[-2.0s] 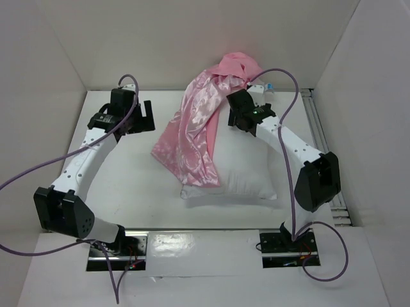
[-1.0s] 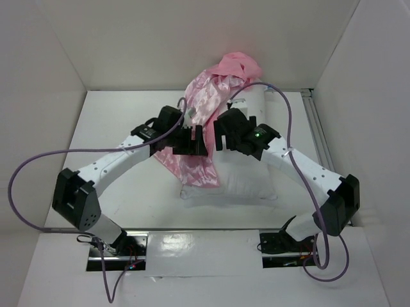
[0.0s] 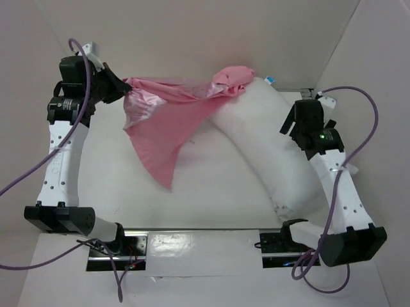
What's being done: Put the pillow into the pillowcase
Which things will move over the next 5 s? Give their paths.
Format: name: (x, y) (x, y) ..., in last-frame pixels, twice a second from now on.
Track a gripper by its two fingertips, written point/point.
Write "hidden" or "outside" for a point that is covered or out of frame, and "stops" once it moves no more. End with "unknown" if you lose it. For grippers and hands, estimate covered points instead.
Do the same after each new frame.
white pillow: (281, 146) (286, 146) (291, 147) stops
pink satin pillowcase: (175, 115) (157, 122) (142, 127) (139, 127) (140, 125) (152, 123) (154, 164) (153, 169) (151, 167) (151, 159) (152, 165)
robot's left gripper: (131, 87)/(131, 87) (122, 92)/(122, 92) (103, 91)/(103, 91) (103, 91)/(103, 91) (104, 91)/(104, 91) (96, 66)/(96, 66) (112, 101)/(126, 88) (142, 140)/(160, 134) (166, 170)/(182, 168) (172, 158)/(188, 157) (170, 162)/(187, 160)
robot's right gripper: (289, 129)/(312, 139) (232, 130)/(253, 127) (272, 113)/(276, 115) (201, 110)/(221, 109) (190, 121)/(190, 121) (191, 107)/(191, 107) (183, 187)/(200, 175) (206, 166)/(228, 163) (214, 186)/(219, 186) (210, 158)/(210, 158) (212, 176)/(226, 173)

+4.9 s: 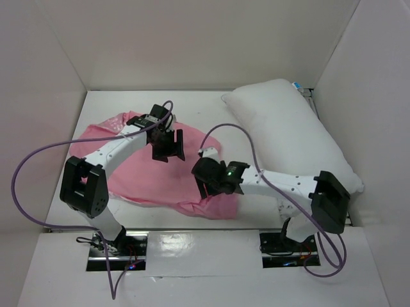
robot's left gripper: (168, 161)/(185, 159) (199, 162)/(217, 165) (206, 164)/(206, 164) (192, 163)/(192, 163) (184, 155)/(184, 155) (182, 154)/(182, 154) (181, 152)/(181, 152) (178, 151)/(178, 151) (178, 154)/(178, 154) (175, 161)/(175, 161) (176, 154)/(176, 154)
robot's right gripper: (205, 190)/(221, 184) (228, 155)/(247, 158) (229, 159)/(247, 163) (199, 167)/(216, 168) (208, 158)/(208, 158) (199, 149)/(217, 147) (208, 168)/(208, 168) (218, 155)/(218, 155) (213, 177)/(232, 175) (201, 172)/(211, 171) (212, 153)/(215, 153)

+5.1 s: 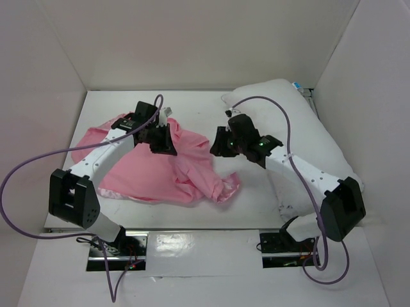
pink satin pillowcase: (152, 161) (152, 161) (154, 161) (154, 161) (151, 161) (151, 161) (165, 157) (171, 157) (172, 158) (169, 154) (164, 144)
robot's left gripper: (176, 154)/(176, 154) (176, 154)/(176, 154) (179, 148)/(179, 148) (196, 132)/(196, 132) (178, 160)/(178, 160) (176, 160)/(176, 160) (183, 140)/(183, 140) (180, 143)/(197, 141) (136, 186)/(154, 180) (143, 186)/(143, 186) (120, 150)/(120, 150)
robot's right gripper: (211, 152)/(217, 152) (209, 185)/(209, 185) (224, 148)/(224, 148) (225, 138)/(245, 139) (216, 178)/(233, 185) (210, 176)/(220, 182) (226, 122)/(226, 122) (227, 150)/(247, 155) (231, 156)/(252, 157) (234, 170)/(234, 170) (228, 164)/(228, 164)

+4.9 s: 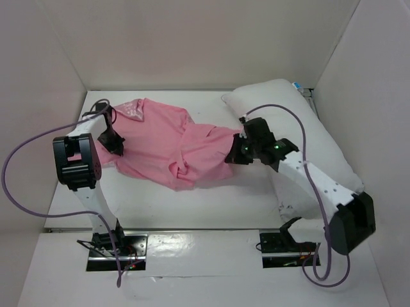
white pillow: (292, 146) (292, 146) (292, 146) (292, 146) (292, 146) (290, 149) (289, 151) (292, 151) (291, 153) (277, 164) (265, 174)
pink satin pillowcase: (163, 143) (167, 149) (165, 150) (163, 150) (162, 150) (161, 150) (161, 151) stops
robot's left gripper: (122, 155)/(122, 155) (130, 147)/(136, 144) (168, 161)/(182, 163) (171, 174)/(171, 174) (174, 151)/(174, 151) (162, 156)/(162, 156) (181, 138)/(197, 144) (179, 146)/(194, 153) (182, 141)/(182, 141) (168, 118)/(168, 118) (175, 126)/(175, 126)
robot's right gripper: (226, 161)/(226, 161) (240, 186)/(254, 191) (229, 150)/(244, 153) (244, 128)/(263, 132) (250, 115)/(270, 117) (262, 117)/(262, 117) (262, 125)/(262, 125) (270, 122)/(270, 122) (270, 123)/(270, 123) (248, 145)/(248, 145) (230, 130)/(251, 128)

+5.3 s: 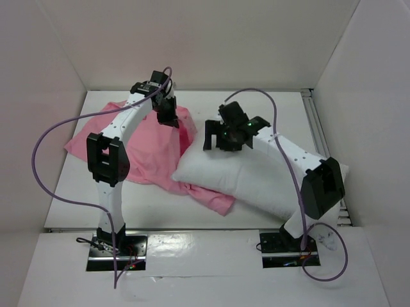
white pillow: (264, 175) (262, 174) (256, 179) (252, 184) (252, 186) (254, 191) (254, 178) (255, 172) (255, 171) (257, 170) (259, 168)
pink satin pillowcase: (158, 152) (158, 152) (157, 152) (156, 151) (156, 151) (156, 151) (154, 149) (154, 147) (154, 145) (154, 141) (157, 138)
robot's left gripper: (178, 127)/(178, 127) (178, 127)/(178, 127) (178, 127)/(178, 127) (174, 136)/(174, 136) (176, 133)/(176, 133) (178, 130)/(178, 130) (173, 144)/(173, 144) (174, 145)/(174, 145) (164, 152)/(179, 152) (164, 162)/(182, 158) (176, 160)/(176, 160)
robot's right gripper: (205, 148)/(225, 149) (219, 141)/(219, 141) (206, 169)/(206, 169) (199, 165)/(199, 165) (209, 171)/(209, 171) (209, 188)/(209, 188) (206, 157)/(206, 157) (211, 138)/(211, 138) (212, 138)/(212, 138) (214, 137)/(214, 137) (216, 135)/(216, 135)

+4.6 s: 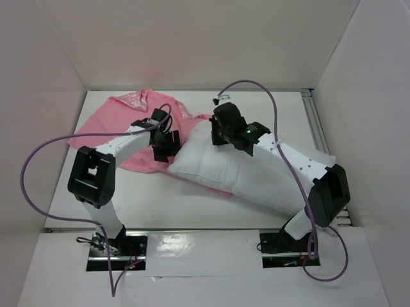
white pillow: (257, 169) (259, 168) (264, 163) (262, 166) (256, 163) (252, 161) (252, 161) (253, 162) (254, 163) (262, 165) (276, 168)
pink satin pillowcase: (155, 140) (158, 138) (160, 134) (160, 136) (154, 142) (149, 146) (149, 148) (153, 149) (157, 150) (164, 152) (177, 159)
robot's left gripper: (169, 161)/(182, 158) (174, 158)/(174, 158) (166, 153)/(166, 153) (166, 155)/(166, 155) (173, 163)/(173, 163) (160, 147)/(176, 147) (175, 140)/(175, 140) (194, 129)/(194, 129) (196, 137)/(196, 137) (214, 136)/(214, 136) (224, 142)/(224, 142)
robot's right gripper: (214, 136)/(214, 136) (219, 132)/(219, 132) (223, 125)/(223, 125) (217, 135)/(217, 135) (204, 128)/(204, 128) (202, 133)/(202, 133) (201, 133)/(201, 133) (202, 135)/(202, 135) (221, 130)/(244, 135) (242, 145)/(242, 145) (241, 124)/(241, 124)

